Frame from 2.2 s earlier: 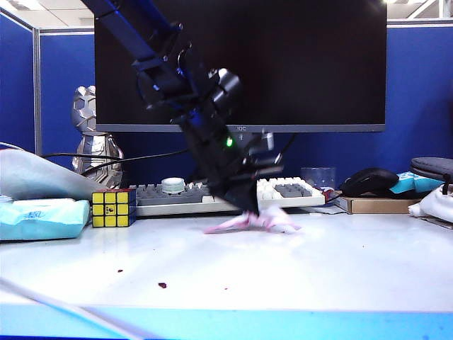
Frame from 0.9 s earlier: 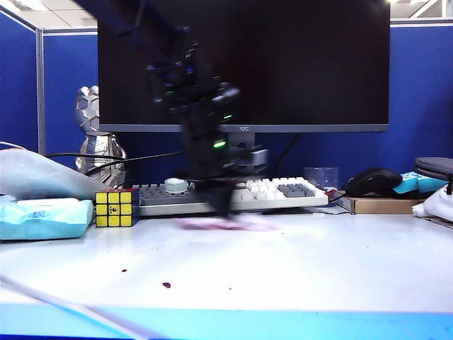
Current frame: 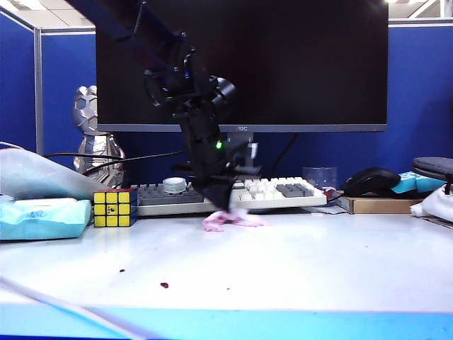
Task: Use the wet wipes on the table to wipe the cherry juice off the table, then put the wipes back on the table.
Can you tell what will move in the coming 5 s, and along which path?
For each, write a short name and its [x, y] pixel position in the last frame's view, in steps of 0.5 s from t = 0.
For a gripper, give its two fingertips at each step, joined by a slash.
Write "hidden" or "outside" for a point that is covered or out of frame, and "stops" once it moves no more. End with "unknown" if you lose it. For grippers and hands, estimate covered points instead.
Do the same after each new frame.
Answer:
pink-stained wet wipe: [232, 220] [310, 221] [245, 217] [309, 234] [247, 226] [201, 218] [251, 223] [181, 206] [160, 159] [171, 95] [168, 130]
robot's left gripper: [240, 218]/[241, 218] [329, 220]/[330, 220] [231, 227]/[232, 228] [322, 246]/[324, 247] [247, 243]/[248, 244] [177, 227]/[178, 228] [259, 240]/[260, 240] [159, 233]/[161, 233] [167, 197]/[168, 197] [173, 87]/[174, 87] [176, 151]/[177, 151]

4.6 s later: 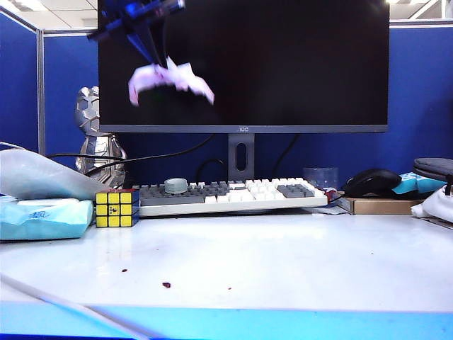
pink-stained wet wipe: [171, 80] [167, 147] [163, 214] [122, 243] [122, 242] [152, 250] [143, 245] [176, 235] [181, 228] [167, 223] [190, 226]
Rubik's cube: [114, 208] [114, 208] [114, 208] [114, 208] [114, 208] [114, 208] [114, 208] [114, 208] [114, 208] [127, 208] [158, 209]
robot's left gripper: [174, 84]/[175, 83] [178, 170]/[179, 169] [164, 236]/[165, 236] [115, 261]/[116, 261] [148, 253]/[150, 252] [153, 264]/[154, 263] [143, 259]/[144, 259] [177, 236]/[179, 236] [197, 239]/[199, 239] [138, 231]/[139, 231] [236, 234]/[237, 233]

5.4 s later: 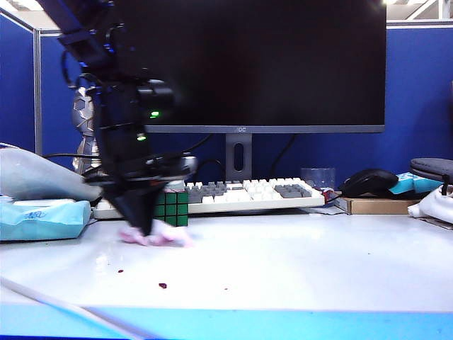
pink-stained wet wipe: [156, 235] [216, 222] [191, 237] [175, 235] [210, 258] [152, 250] [119, 246] [183, 268] [198, 255] [200, 262] [201, 270]
robot's left gripper: [151, 251]/[153, 252] [213, 234]/[215, 233] [202, 246]/[204, 245] [180, 224]/[181, 224] [224, 262]/[225, 261] [150, 269]/[151, 269] [112, 260]/[113, 260] [194, 283]/[196, 282] [222, 248]/[231, 243] [184, 201]/[202, 193] [143, 40]/[144, 39]

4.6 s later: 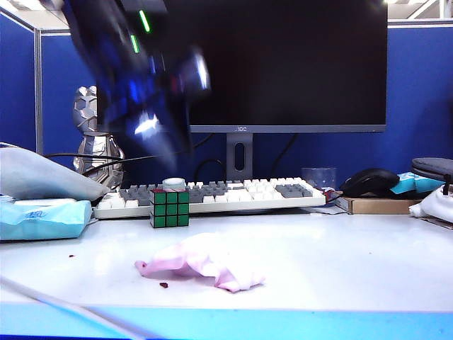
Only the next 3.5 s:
robot's left gripper: [183, 175]/[200, 167] [122, 3]/[123, 3] outside outside outside outside stops

